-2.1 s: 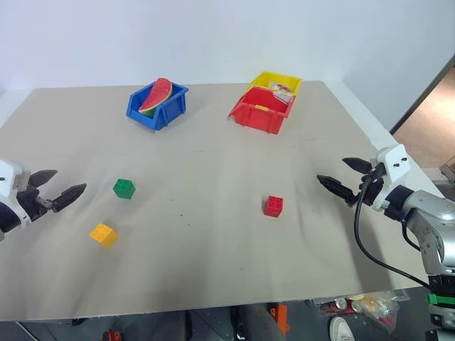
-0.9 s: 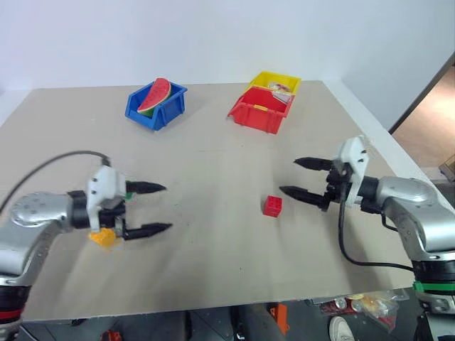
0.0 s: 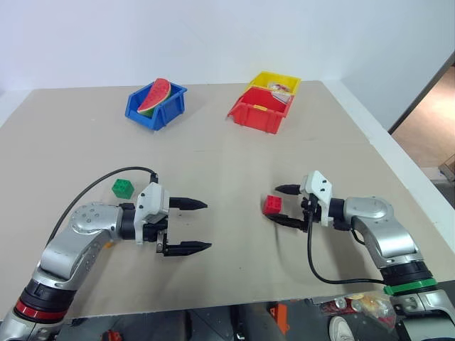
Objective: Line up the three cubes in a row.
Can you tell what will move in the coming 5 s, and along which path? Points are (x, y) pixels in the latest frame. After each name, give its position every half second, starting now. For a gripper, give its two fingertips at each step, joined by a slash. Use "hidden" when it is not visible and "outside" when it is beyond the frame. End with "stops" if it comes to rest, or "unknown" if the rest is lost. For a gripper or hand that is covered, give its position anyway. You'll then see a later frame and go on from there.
red cube: (272, 205) (268, 206) (251, 211) stops
green cube: (123, 188) (123, 188) (123, 188) (123, 188) (123, 188) (123, 188) (123, 188) (124, 188) (150, 191) (193, 199) (205, 207)
left gripper: (212, 244)/(208, 206) (209, 252)/(204, 213) (203, 261)/(197, 222) (201, 250)/(191, 214) (180, 214)/(161, 186) (137, 169)/(105, 163) (142, 181)/(112, 176) (141, 187)/(115, 183) (164, 193)/(152, 184) (208, 208)/(205, 194) (218, 217)/(217, 202)
right gripper: (264, 215)/(274, 188) (259, 213)/(267, 199) (245, 221)/(250, 202) (241, 218)/(245, 197) (238, 206)/(239, 176) (240, 190)/(248, 159) (243, 189)/(252, 157) (246, 188)/(255, 156) (249, 191)/(257, 158) (253, 198)/(259, 165) (255, 203)/(261, 171)

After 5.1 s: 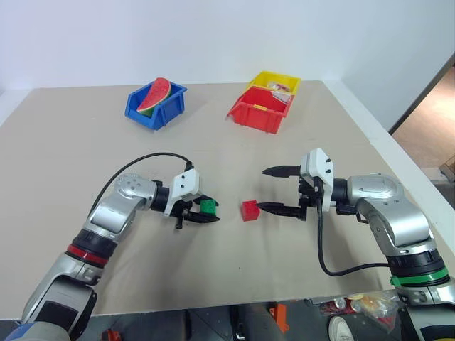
green cube: (208, 209) (211, 213) (214, 216) stops
yellow cube: hidden hidden (103, 234) (103, 234) (103, 234) (103, 235) (103, 235) (104, 235) (117, 230) (146, 217) (164, 211)
left gripper: (220, 219)/(219, 204) (224, 225)/(221, 206) (226, 230)/(222, 207) (222, 219)/(216, 190) (191, 191)/(173, 168) (151, 190)/(121, 177) (141, 206)/(117, 197) (132, 222)/(113, 216) (139, 227)/(127, 222) (165, 222)/(159, 211) (182, 219)/(179, 205)
right gripper: (255, 204)/(262, 172) (257, 204)/(263, 173) (258, 206)/(265, 174) (258, 206)/(265, 174) (258, 203)/(266, 173) (258, 204)/(266, 173) (258, 209)/(261, 175) (257, 213)/(257, 178) stops

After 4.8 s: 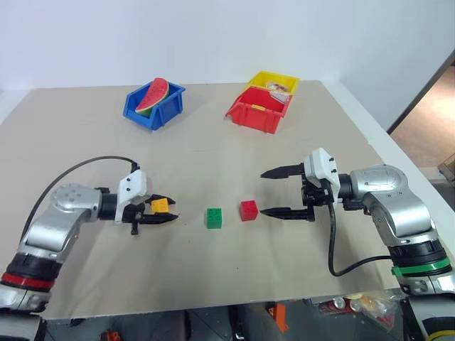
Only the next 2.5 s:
yellow cube: (160, 208) (169, 214) (177, 221) stops
left gripper: (178, 216)/(176, 202) (187, 223)/(185, 210) (193, 231)/(193, 217) (178, 209)/(170, 192) (163, 188)/(147, 167) (146, 173)/(124, 153)
right gripper: (259, 212)/(260, 176) (261, 214)/(263, 179) (263, 216)/(265, 182) (267, 198)/(275, 166) (271, 179)/(285, 150) (274, 168)/(291, 143)

